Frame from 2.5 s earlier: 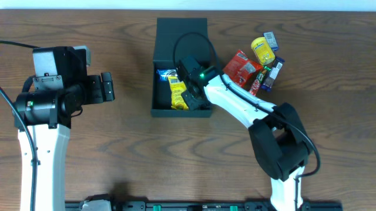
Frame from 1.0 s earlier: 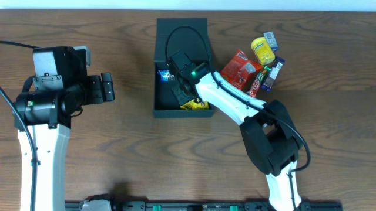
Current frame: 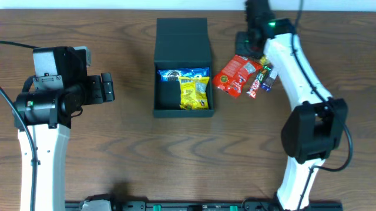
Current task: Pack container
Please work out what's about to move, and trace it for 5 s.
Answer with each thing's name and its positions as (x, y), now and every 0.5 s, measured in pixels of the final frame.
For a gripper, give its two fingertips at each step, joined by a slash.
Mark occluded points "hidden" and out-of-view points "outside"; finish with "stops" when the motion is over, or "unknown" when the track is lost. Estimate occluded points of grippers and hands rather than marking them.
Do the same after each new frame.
red snack bag: (237, 73) (236, 73) (236, 72) (236, 72) (227, 67) (209, 80) (195, 91) stops
right gripper: (240, 53)/(257, 56) (239, 57)/(252, 60) (237, 61)/(247, 64) (236, 66)/(241, 68) (228, 60)/(234, 61) (211, 76)/(216, 76) (195, 87)/(203, 86) (190, 80)/(209, 77) (194, 75)/(209, 73) (197, 92)/(203, 91) (198, 89)/(204, 88)

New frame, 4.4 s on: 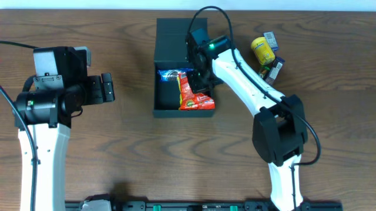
right gripper: (197, 91)/(203, 90) (198, 91)/(204, 89) (198, 89)/(204, 87) (199, 96)/(204, 93) (199, 102)/(204, 100) (198, 105)/(203, 103) (202, 90)/(209, 88) (235, 59)/(251, 56) (257, 43)/(274, 40) (253, 46)/(271, 41) (253, 54)/(273, 49)

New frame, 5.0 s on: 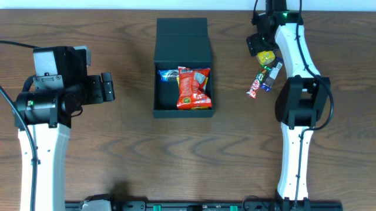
yellow candy bottle: (263, 51) (263, 52) (263, 53) (263, 53) (260, 48) (223, 52) (204, 65) (186, 79) (170, 92) (164, 96) (164, 96)
right gripper: (253, 54)/(273, 49) (254, 55)/(271, 49) (254, 56)/(271, 51) (255, 56)/(271, 52) (252, 49)/(268, 46) (214, 52)/(231, 47) (195, 64)/(212, 60) (178, 77)/(194, 74) (163, 88)/(180, 85) (164, 80)/(185, 77) (171, 58)/(191, 54)

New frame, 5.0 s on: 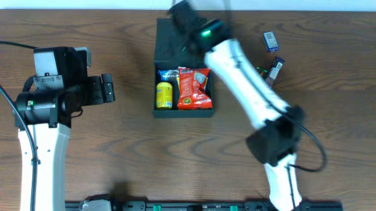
small blue box: (270, 42) (270, 42) (270, 42) (270, 42) (270, 42) (270, 42) (270, 42) (268, 44) (255, 30) (234, 37) (210, 62)
right gripper: (172, 56)/(192, 53) (251, 22)/(273, 21) (252, 30)/(273, 30) (259, 39)/(278, 38) (260, 43)/(279, 41) (259, 47)/(279, 45) (263, 48)/(276, 47) (262, 48)/(274, 47) (249, 34)/(261, 33) (229, 41)/(240, 38) (204, 62)/(216, 59)

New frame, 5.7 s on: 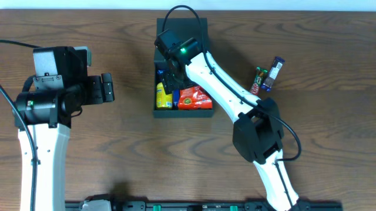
red and green KitKat bar: (257, 84) (257, 84) (257, 84) (257, 84) (257, 84) (257, 84) (255, 84) (230, 80) (198, 75) (178, 76) (175, 82)
right gripper: (170, 93)/(182, 88) (197, 67)/(213, 63) (227, 59)/(246, 58) (246, 76)/(267, 80) (244, 92)/(265, 96) (244, 93)/(263, 97) (248, 92)/(258, 95) (225, 89)/(233, 89) (196, 85)/(204, 83) (177, 87)/(185, 85) (174, 95)/(182, 92)

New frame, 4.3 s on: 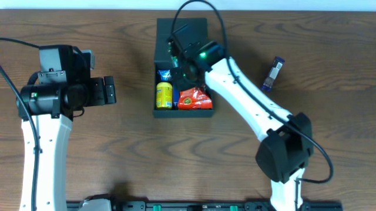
red and green KitKat bar: (179, 72) (176, 82) (175, 82) hidden hidden (174, 91) stops
right gripper: (178, 82)/(186, 79) (175, 95)/(182, 93) (173, 94)/(181, 92) (173, 98)/(181, 95) (171, 101)/(182, 98) (169, 100)/(184, 96) (170, 85)/(185, 81) (219, 71)/(239, 75) (251, 66)/(272, 75) (256, 77)/(274, 84) (261, 80)/(273, 85)

